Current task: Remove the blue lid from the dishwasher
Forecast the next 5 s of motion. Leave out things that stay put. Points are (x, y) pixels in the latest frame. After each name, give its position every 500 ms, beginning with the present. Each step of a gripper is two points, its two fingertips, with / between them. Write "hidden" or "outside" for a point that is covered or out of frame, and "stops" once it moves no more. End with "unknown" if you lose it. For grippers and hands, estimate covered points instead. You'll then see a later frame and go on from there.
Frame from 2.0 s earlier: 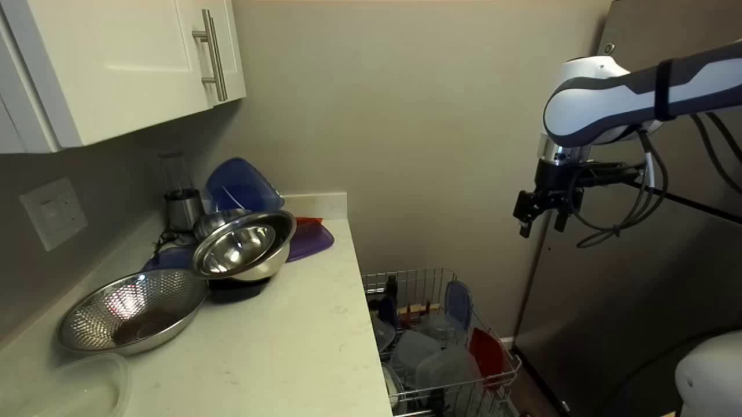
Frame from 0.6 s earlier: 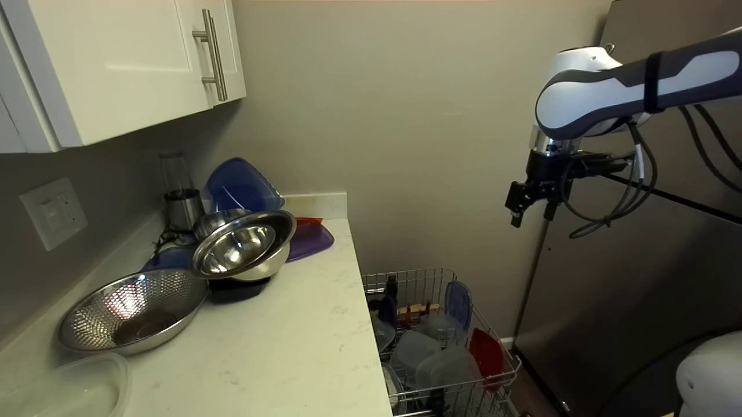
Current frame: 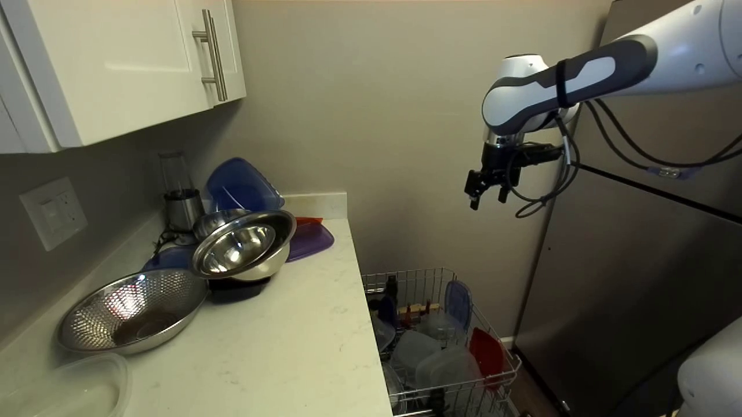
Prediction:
gripper: (501, 202)/(475, 208) (483, 231)/(458, 237) (475, 240)/(451, 246) (475, 240)/(451, 246) (491, 239)/(467, 243) (491, 243)/(469, 247) (480, 253)/(459, 256) (476, 264)/(456, 266) (476, 275)/(456, 276) (475, 284)/(455, 283) (477, 288)/(458, 288)

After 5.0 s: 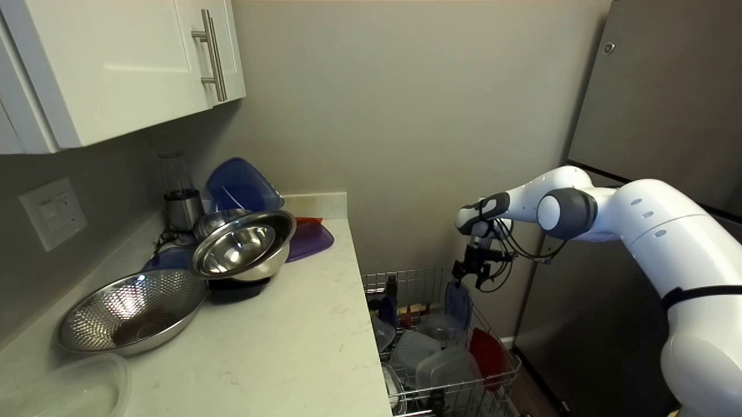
blue plastic lid: (458, 307) (458, 307) (457, 306) (461, 284) (468, 255) (473, 244) (442, 241) (413, 241) (391, 231) (376, 222) (368, 221)
gripper: (477, 288)/(458, 288) (470, 290)/(460, 290) (465, 289)/(462, 289) (463, 272)/(461, 272) (475, 237)/(472, 237) (480, 224)/(478, 224) (452, 221)/(450, 221) (428, 221)/(426, 221) (404, 219)/(403, 219) (394, 206)/(393, 205) (389, 212)/(388, 211)

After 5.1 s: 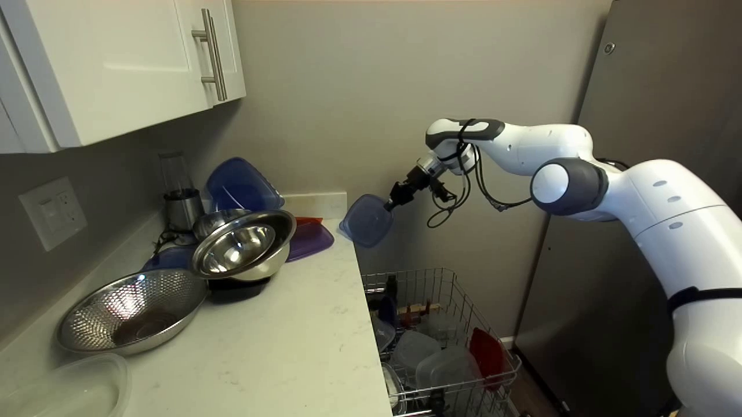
blue plastic lid: (366, 221) (357, 222) (343, 229) (332, 230) (317, 240) (314, 247) (315, 255) stops
gripper: (387, 210)/(386, 209) (379, 209)/(378, 208) (364, 219)/(362, 217) (356, 220)/(354, 218) (339, 232)/(337, 230) (340, 234)/(337, 230) (350, 234)/(342, 224) (365, 225)/(354, 214) (393, 221)/(378, 215) (412, 219)/(395, 217) (418, 218)/(400, 218)

